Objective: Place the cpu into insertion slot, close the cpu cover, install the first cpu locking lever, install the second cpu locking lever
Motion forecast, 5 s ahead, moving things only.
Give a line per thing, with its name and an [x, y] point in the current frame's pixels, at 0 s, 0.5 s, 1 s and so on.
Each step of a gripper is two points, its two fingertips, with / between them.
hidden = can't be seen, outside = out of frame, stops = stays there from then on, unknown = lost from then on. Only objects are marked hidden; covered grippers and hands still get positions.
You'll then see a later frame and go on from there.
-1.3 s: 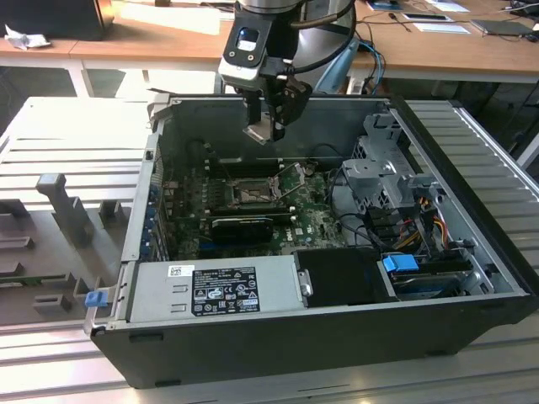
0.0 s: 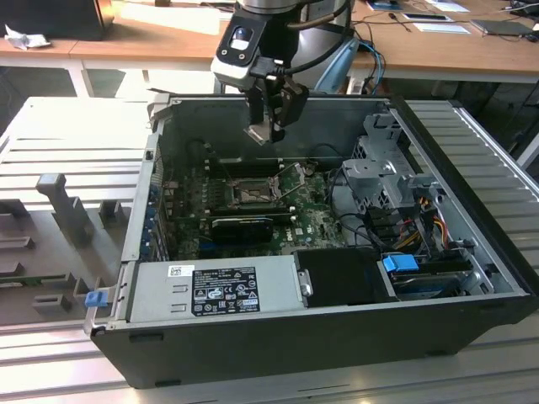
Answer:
gripper: [275, 141]/[258, 126] [275, 142]/[259, 126] [274, 143]/[261, 127] [274, 145]/[263, 128] [273, 147]/[263, 130] [273, 148]/[263, 130] [273, 148]/[264, 131] stops

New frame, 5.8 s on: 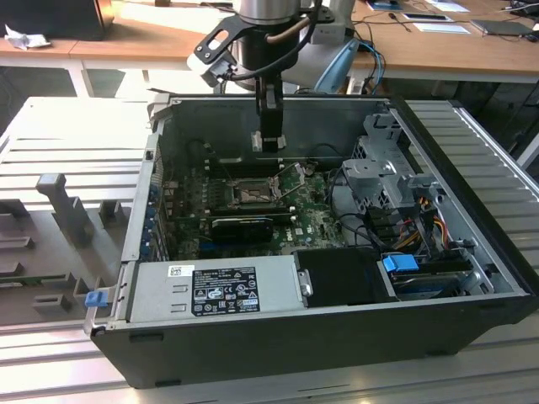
square silver CPU: [269, 141] [269, 142] [269, 143] [269, 144] [269, 145] [268, 147] [267, 150] [266, 154] [265, 159] [263, 164] [262, 169]
gripper: [270, 152]/[268, 134] [269, 153]/[269, 135] [269, 154]/[269, 136] [268, 154]/[270, 136] [267, 156]/[271, 138] [266, 157]/[272, 139] [265, 159]/[272, 141] [266, 164]/[270, 146] [267, 169]/[267, 151] [265, 173]/[265, 155] [262, 179]/[260, 161]

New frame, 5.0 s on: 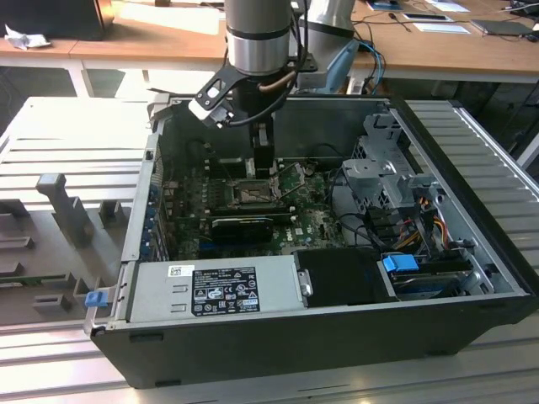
square silver CPU: [262, 169] [260, 175] [258, 181] [257, 183] [256, 186] [255, 188] stops
gripper: [262, 179]/[260, 161] [261, 185]/[259, 168] [257, 193]/[255, 176] [256, 196]/[254, 179] [255, 198]/[254, 181] stops

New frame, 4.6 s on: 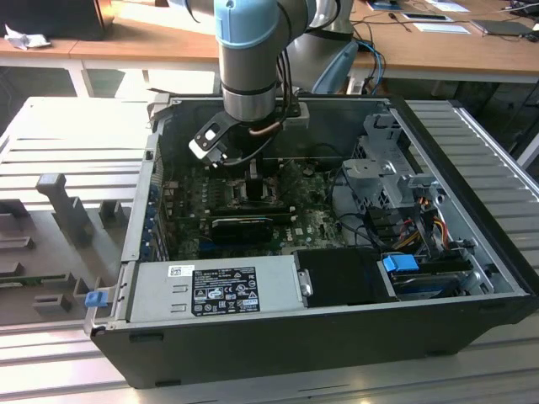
gripper: [254, 203]/[253, 183] [255, 199]/[253, 181] [254, 190]/[254, 187] [254, 186]/[254, 186] [254, 184]/[254, 184] [264, 184]/[264, 184] [265, 180]/[265, 180] [265, 179]/[265, 179] stops

